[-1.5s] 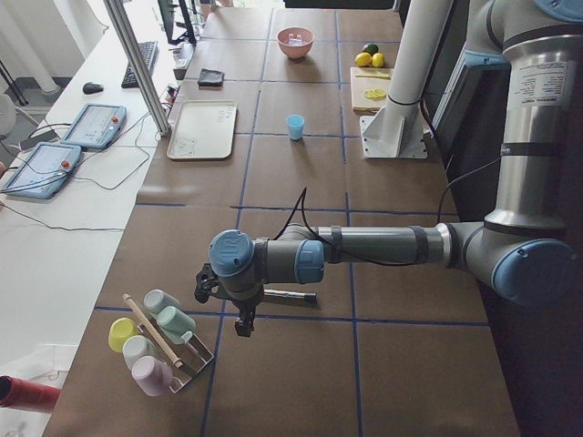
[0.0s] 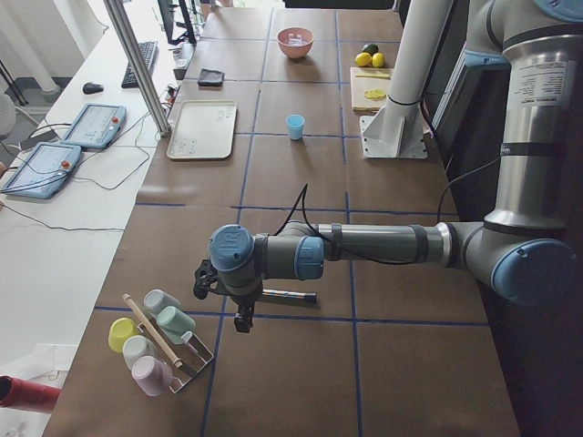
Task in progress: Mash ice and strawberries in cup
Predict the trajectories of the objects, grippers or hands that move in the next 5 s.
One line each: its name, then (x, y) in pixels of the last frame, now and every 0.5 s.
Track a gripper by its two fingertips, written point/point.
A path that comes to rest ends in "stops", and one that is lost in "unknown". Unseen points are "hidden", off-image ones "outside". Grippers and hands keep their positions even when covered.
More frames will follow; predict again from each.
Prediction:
ice cube: (291, 40) (291, 40) (291, 40) (291, 40) (291, 40) (291, 40) (291, 40) (291, 40) (291, 40) (287, 34) (282, 27)
robot's right gripper: (288, 9)/(288, 3) (288, 16)/(288, 9) (289, 26)/(290, 18) (290, 35)/(291, 29) (292, 40)/(293, 34) (293, 42)/(294, 36) (294, 44)/(295, 38) (295, 45)/(296, 39) (296, 45)/(296, 39) (295, 44)/(296, 41) (293, 37)/(294, 35)

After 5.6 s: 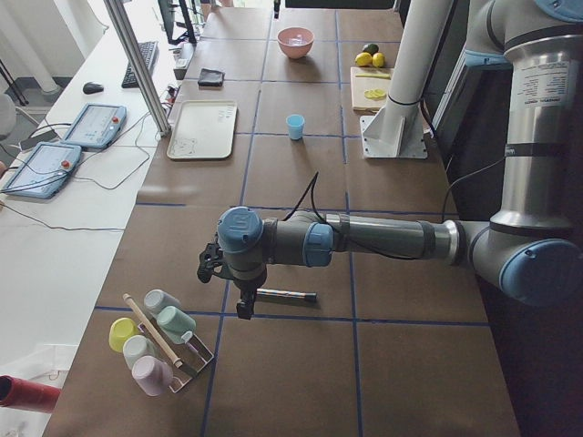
ice cube: (276, 19) (283, 51) (290, 83) (294, 107) (294, 120) hidden hidden hidden hidden hidden hidden
robot's left gripper: (251, 312)/(259, 279) (252, 311)/(260, 279) (254, 308)/(262, 275) (257, 306)/(265, 273) (259, 307)/(266, 274) (259, 307)/(267, 274) (259, 307)/(267, 274) (259, 306)/(266, 273) (258, 301)/(266, 269) (257, 297)/(265, 264) (258, 292)/(265, 260)
robot's right gripper: (280, 25)/(281, 23) (274, 54)/(274, 52) (287, 87)/(287, 84) (296, 116)/(296, 112) (296, 122)/(296, 119) (297, 122)/(297, 119) (298, 125)/(298, 114) (286, 112)/(288, 100) (277, 72)/(279, 62) (284, 41)/(285, 33) (296, 33)/(295, 24)

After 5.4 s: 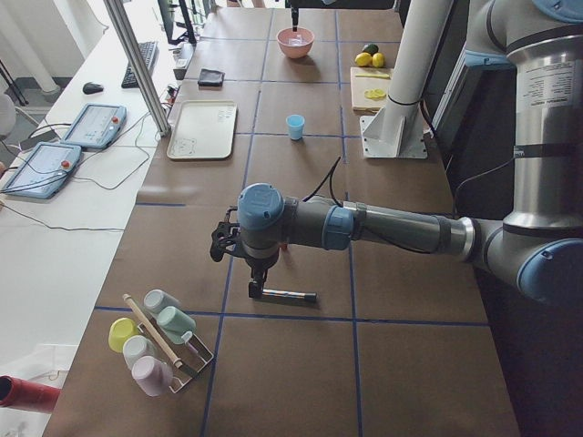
robot's right gripper: (299, 37)/(298, 29) (301, 40)/(300, 33) (304, 39)/(302, 32) (304, 40)/(303, 34) (303, 42)/(302, 36) (304, 43)/(303, 38) (304, 45)/(303, 40) (304, 45)/(303, 40) (304, 46)/(302, 41) (302, 45)/(302, 43) (302, 34)/(301, 31)

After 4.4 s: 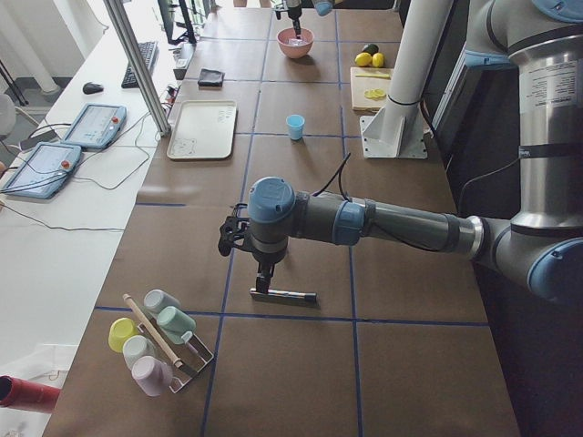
robot's right gripper: (302, 45)/(302, 43) (302, 35)/(301, 33) (290, 28)/(290, 25) (279, 46)/(279, 43) (288, 88)/(289, 85) (293, 113)/(294, 109) (296, 119)/(297, 116) (294, 123)/(295, 120) (294, 123)/(295, 120) (293, 124)/(295, 118) (289, 120)/(294, 108)

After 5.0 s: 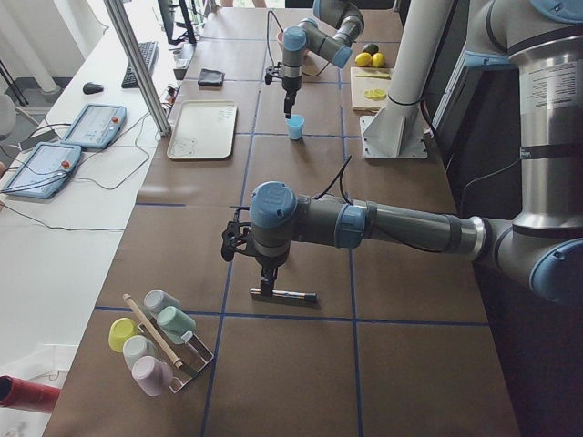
robot's left gripper: (269, 290)/(274, 258) (267, 288)/(273, 256) (266, 285)/(272, 253) (266, 284)/(272, 252) (266, 283)/(273, 251) (267, 281)/(273, 249) stops
robot's right gripper: (289, 120)/(294, 108) (283, 84)/(286, 74) (286, 48)/(286, 38) (292, 39)/(290, 31) (293, 41)/(292, 32) (296, 45)/(295, 36) (297, 47)/(296, 39) (299, 50)/(298, 43) stops

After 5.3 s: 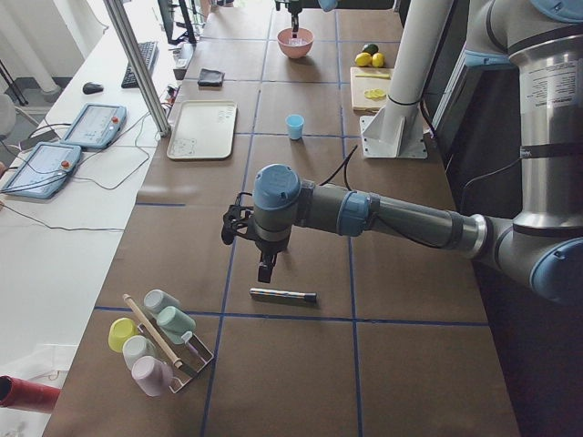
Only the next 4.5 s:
robot's right gripper: (298, 44)/(298, 41) (290, 45)/(289, 43) (286, 81)/(286, 79) (292, 105)/(292, 102) (295, 115)/(296, 112) (298, 121)/(298, 118) (298, 122)/(299, 119) (298, 123)/(299, 118) (298, 124)/(299, 112) (292, 114)/(294, 103)

